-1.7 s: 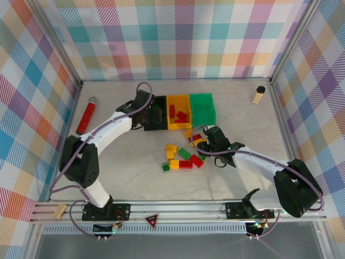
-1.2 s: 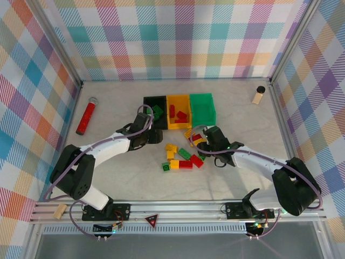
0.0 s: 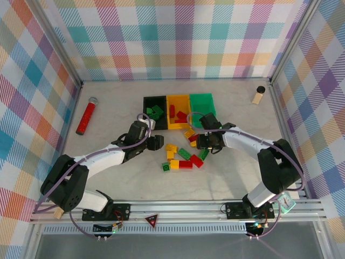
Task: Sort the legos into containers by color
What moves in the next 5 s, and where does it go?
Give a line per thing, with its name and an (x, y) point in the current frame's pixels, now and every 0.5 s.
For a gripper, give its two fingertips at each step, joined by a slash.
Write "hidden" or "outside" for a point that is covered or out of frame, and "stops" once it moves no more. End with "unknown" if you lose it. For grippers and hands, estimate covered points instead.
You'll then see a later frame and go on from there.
square yellow lego: hidden hidden hidden hidden hidden hidden hidden (219, 141) (219, 141) (218, 142) (212, 125)
robot's right gripper: (200, 145)/(210, 145) (198, 143)/(208, 143) (200, 143)/(210, 143) (200, 144)/(210, 144) (200, 143)/(208, 143) (202, 143)/(209, 143) (203, 124)/(211, 124) (203, 117)/(211, 117) (215, 139)/(225, 140) (215, 141)/(222, 142) (212, 129)/(218, 130)

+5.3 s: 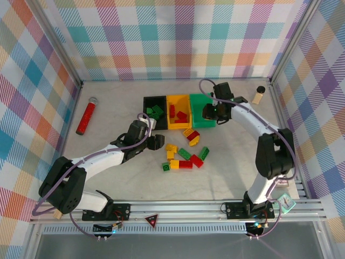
curved yellow lego: (194, 141) (194, 141) (194, 141) (194, 141) (194, 141) (194, 141) (194, 141) (194, 141) (195, 138) (213, 143) (229, 152)
robot's right gripper: (206, 115)/(212, 116) (199, 112)/(208, 113) (198, 124)/(208, 124) (193, 139)/(203, 138) (191, 141)/(203, 140) (188, 139)/(202, 137) (188, 144)/(200, 142) (189, 143)/(199, 141) (191, 135)/(199, 134) (192, 123)/(201, 122) (201, 127)/(210, 127)

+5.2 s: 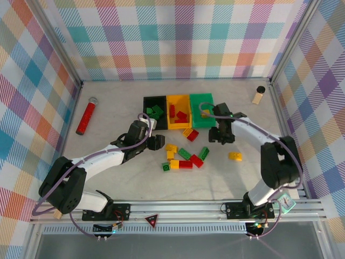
curved yellow lego: (235, 156) (235, 156) (229, 145) (223, 133) (217, 121) (203, 112) (197, 117) hidden hidden hidden hidden
robot's right gripper: (213, 140)/(223, 140) (226, 150)/(240, 154) (227, 154)/(241, 158) (222, 152)/(231, 155) (213, 118)/(223, 121) (199, 104)/(209, 107) (190, 120)/(201, 120) (183, 135)/(194, 133) (181, 131)/(193, 127) (181, 132)/(192, 128) (178, 136)/(189, 131)

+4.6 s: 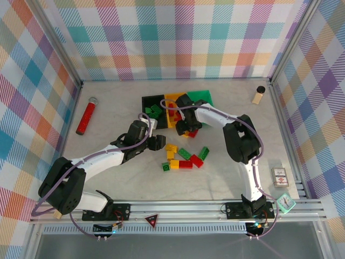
yellow lego brick: (186, 133) (183, 138) (182, 139) (181, 139) (182, 139) hidden hidden (201, 117) hidden hidden (206, 114)
red lego brick: (194, 132) (190, 137) stops
robot's right gripper: (181, 132)/(192, 128) (178, 137)/(188, 132) (176, 138)/(186, 131) (177, 141)/(186, 134) (179, 139)/(186, 134) (189, 117)/(197, 115) (193, 104)/(204, 104) (196, 113)/(207, 113) (196, 115)/(207, 115) (188, 140)/(199, 140) (183, 140)/(194, 141)

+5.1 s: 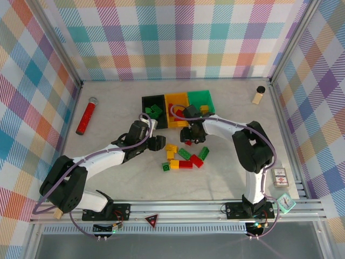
red lego brick: (190, 139) (190, 139) hidden hidden hidden (180, 105) stops
square yellow lego: (170, 155) (170, 155) (170, 155) (170, 155) (170, 155) (170, 155) (170, 155) (170, 155) (171, 155) (174, 155) (176, 161)
robot's left gripper: (153, 137)/(164, 140) (152, 137)/(163, 140) (152, 138)/(163, 140) (152, 137)/(163, 140) (152, 137)/(163, 140) (153, 137)/(163, 140) (164, 145)/(174, 148) (164, 147)/(175, 145) (165, 150)/(174, 142) (170, 153)/(177, 144) (170, 154)/(175, 149)
robot's right gripper: (184, 140)/(194, 140) (187, 139)/(192, 138) (178, 115)/(183, 115) (174, 104)/(179, 103) (176, 107)/(185, 106) (192, 125)/(202, 124) (200, 139)/(210, 137) (198, 139)/(209, 137) (196, 142)/(207, 140) stops

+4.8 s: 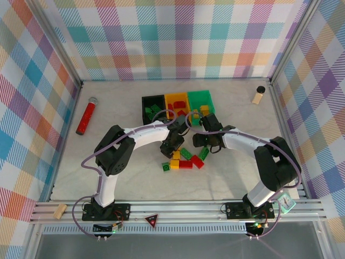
yellow lego brick: (174, 149) hidden hidden hidden hidden (201, 104) stops
square yellow lego: (176, 155) (176, 169) (177, 182) (177, 192) (177, 192) (177, 192) (177, 192) (177, 192) hidden hidden hidden
robot's left gripper: (170, 155)/(177, 146) (167, 150)/(170, 147) (164, 140)/(167, 137) (188, 122)/(191, 121) (203, 101)/(206, 100) (196, 104)/(204, 101) (187, 119)/(195, 118) (174, 157)/(183, 161) (173, 188)/(180, 195) (173, 188)/(180, 196) (175, 190)/(179, 194)
robot's right gripper: (196, 142)/(207, 140) (197, 142)/(207, 140) (197, 141)/(207, 140) (210, 136)/(220, 138) stops

